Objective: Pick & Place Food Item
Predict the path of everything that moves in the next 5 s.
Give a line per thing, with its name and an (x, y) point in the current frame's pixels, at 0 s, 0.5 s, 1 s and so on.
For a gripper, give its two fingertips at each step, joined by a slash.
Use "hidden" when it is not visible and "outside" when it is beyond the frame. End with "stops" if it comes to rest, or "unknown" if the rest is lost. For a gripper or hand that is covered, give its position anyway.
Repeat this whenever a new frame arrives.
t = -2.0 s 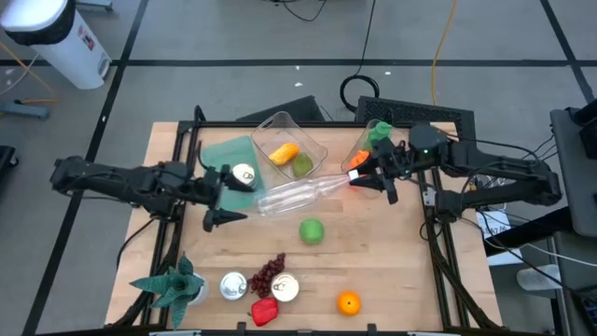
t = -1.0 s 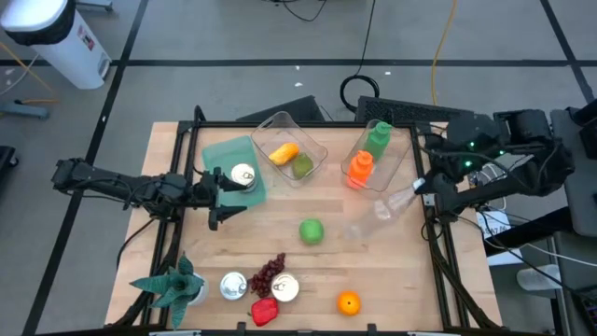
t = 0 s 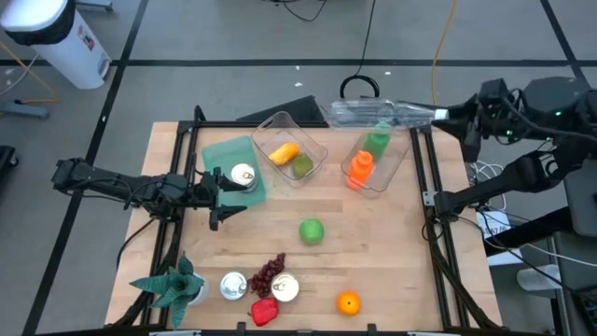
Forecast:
clear plastic bottle with white cap: (381, 114) (380, 208) (389, 218) (396, 156) (401, 145) (402, 145) (393, 161) (378, 168) (373, 167) (367, 166) (363, 165)
orange bottle: (360, 169) (360, 169) (360, 169) (360, 169) (360, 169) (358, 168) (353, 165) (351, 161) (354, 154) (357, 148) (358, 144)
green bottle: (377, 140) (377, 140) (377, 140) (377, 140) (377, 140) (377, 140) (377, 139) (376, 143) (376, 150) (376, 158) (376, 162)
clear rectangular plastic container: (376, 159) (376, 159) (376, 159) (376, 159) (376, 159) (376, 159) (373, 160) (370, 159) (367, 158) (364, 157) (361, 157)
robot's right gripper: (430, 123)/(433, 115) (424, 185)/(423, 178) (421, 198)/(422, 192) (448, 152)/(450, 145) (456, 140)/(459, 132) (436, 158)/(439, 150) (428, 163)/(431, 155) (404, 165)/(406, 157) (400, 163)/(401, 156) (397, 155)/(399, 146) (389, 161)/(390, 150)

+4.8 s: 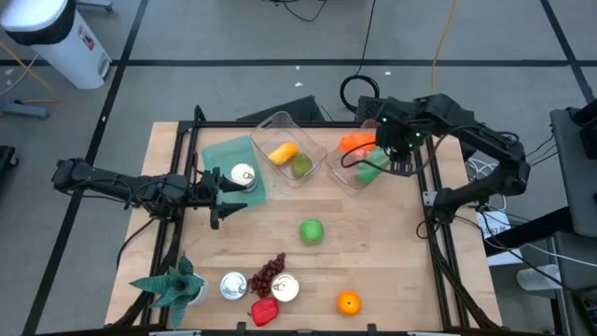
robot's left gripper: (247, 188)/(247, 205) (247, 189)/(247, 206) (247, 189)/(247, 206) (263, 190)/(264, 205) (281, 189)/(281, 190) (293, 189)/(293, 191) (293, 187)/(294, 188) (293, 185)/(293, 186) (302, 187)/(302, 188) (336, 183)/(336, 186) (352, 171)/(350, 193)
robot's right gripper: (391, 159)/(392, 150) (389, 162)/(391, 146) (390, 144)/(396, 128) (381, 162)/(383, 156) (383, 182)/(383, 181) (406, 155)/(408, 152) (394, 172)/(405, 161) (390, 168)/(400, 155) (371, 176)/(378, 159) (377, 171)/(384, 156) (394, 162)/(397, 156)

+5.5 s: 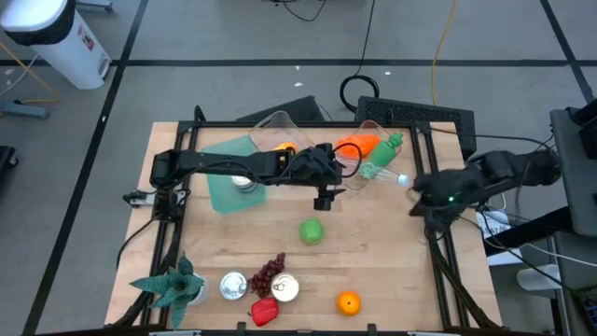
robot's left gripper: (345, 167)/(345, 189) (345, 168)/(345, 189) (344, 166)/(344, 187) (343, 167)/(342, 187) (340, 170)/(339, 190) (337, 170)/(337, 190) (338, 171)/(337, 191) (335, 172)/(334, 192) (332, 174)/(332, 193) stops
robot's right gripper: (409, 214)/(409, 214) (405, 198)/(405, 198) (387, 199)/(387, 199) (382, 194)/(384, 191) (383, 185)/(390, 178) (381, 178)/(389, 170) (379, 177)/(386, 170) (382, 172)/(388, 166) (384, 172)/(390, 166) (376, 174)/(381, 167) (368, 170)/(373, 163)

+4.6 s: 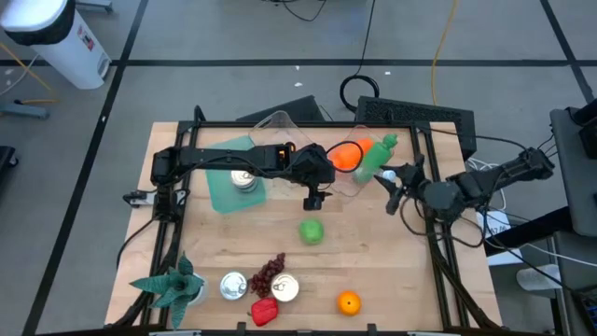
clear plastic bottle with white cap: (359, 167) (354, 165) (350, 163) (346, 160) (343, 158) (344, 158) (345, 161) stops
robot's left gripper: (332, 174)/(331, 193) (329, 176)/(327, 195) (327, 176)/(326, 195) (327, 176)/(326, 195) (327, 176)/(326, 195) (326, 177)/(325, 195) (325, 177)/(324, 196) (325, 177)/(324, 196) (325, 178)/(323, 196) (324, 178)/(322, 197) (320, 176)/(316, 194)
robot's right gripper: (375, 173)/(380, 166) (367, 169)/(371, 162) (360, 165)/(364, 158) (353, 164)/(356, 157) (348, 164)/(351, 157) (345, 164)/(348, 156) (344, 163)/(350, 148) (337, 164)/(344, 146) (338, 166)/(344, 148) (355, 174)/(362, 157) (387, 169)/(397, 153)

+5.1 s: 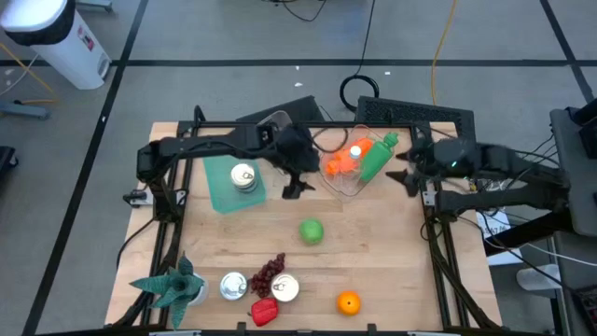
clear plastic bottle with white cap: (346, 162) (348, 163) (348, 163) (348, 163) (348, 163) (348, 164) (350, 167) (356, 170) (353, 174) (343, 186) (343, 200)
orange bottle: (349, 156) (350, 156) (350, 156) (350, 156) (350, 156) (350, 156) (352, 154) (363, 154) (369, 163) (366, 178) (366, 191)
green bottle: (377, 157) (377, 157) (377, 157) (377, 157) (377, 157) (377, 157) (379, 158) (391, 162) (396, 168) (393, 181) (393, 196)
clear rectangular plastic container: (354, 162) (354, 162) (354, 162) (354, 162) (354, 162) (354, 162) (356, 162) (367, 163) (372, 173) (369, 189) (369, 201)
robot's left gripper: (318, 170)/(314, 188) (303, 173)/(296, 190) (296, 168)/(287, 183) (262, 147)/(262, 166) (257, 159)/(256, 177) (257, 160)/(256, 178) (257, 161)/(255, 179) (257, 161)/(256, 178) (258, 164)/(255, 182) (264, 181)/(260, 199) (273, 186)/(270, 204)
robot's right gripper: (384, 173)/(393, 158) (364, 205)/(366, 195) (366, 197)/(368, 188) (366, 192)/(367, 181) (363, 191)/(363, 181) (361, 191)/(360, 180) (359, 190)/(359, 184) (362, 187)/(361, 186) (362, 197)/(362, 197) (369, 219)/(369, 219) (374, 234)/(374, 234)

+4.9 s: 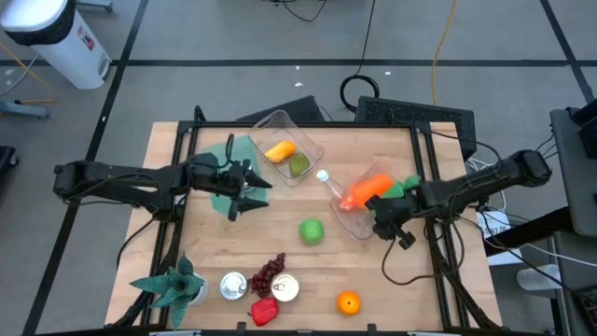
clear plastic bottle with white cap: (343, 200) (341, 199) (340, 199) (340, 199) (340, 199) (340, 199) (340, 199) (338, 199) (335, 197) (331, 195) (329, 194)
orange bottle: (367, 191) (365, 192) (365, 192) (365, 192) (365, 192) (365, 192) (365, 191) (361, 187) (356, 183) (352, 179) (350, 178)
green bottle: (394, 195) (391, 199) (391, 201) (391, 202) (391, 203) (391, 203) (391, 203) (387, 196) (383, 188) (379, 182) (377, 180)
clear rectangular plastic container: (369, 201) (367, 202) (367, 203) (367, 203) (367, 203) (367, 203) (367, 203) (364, 198) (360, 193) (356, 190) (355, 188)
robot's left gripper: (272, 187)/(269, 204) (275, 187)/(272, 204) (276, 192)/(273, 209) (293, 209)/(292, 214) (311, 204)/(311, 204) (316, 196)/(316, 196) (317, 199)/(317, 200) (317, 199)/(317, 200) (317, 199)/(317, 200) (317, 202)/(318, 203) (316, 195)/(317, 196)
robot's right gripper: (375, 233)/(375, 233) (370, 236)/(368, 234) (366, 237)/(363, 230) (370, 264)/(370, 263) (389, 254)/(389, 254) (398, 224)/(398, 224) (395, 212)/(395, 212) (394, 204)/(394, 204) (392, 194)/(392, 194) (390, 186)/(390, 186) (389, 183)/(389, 183)

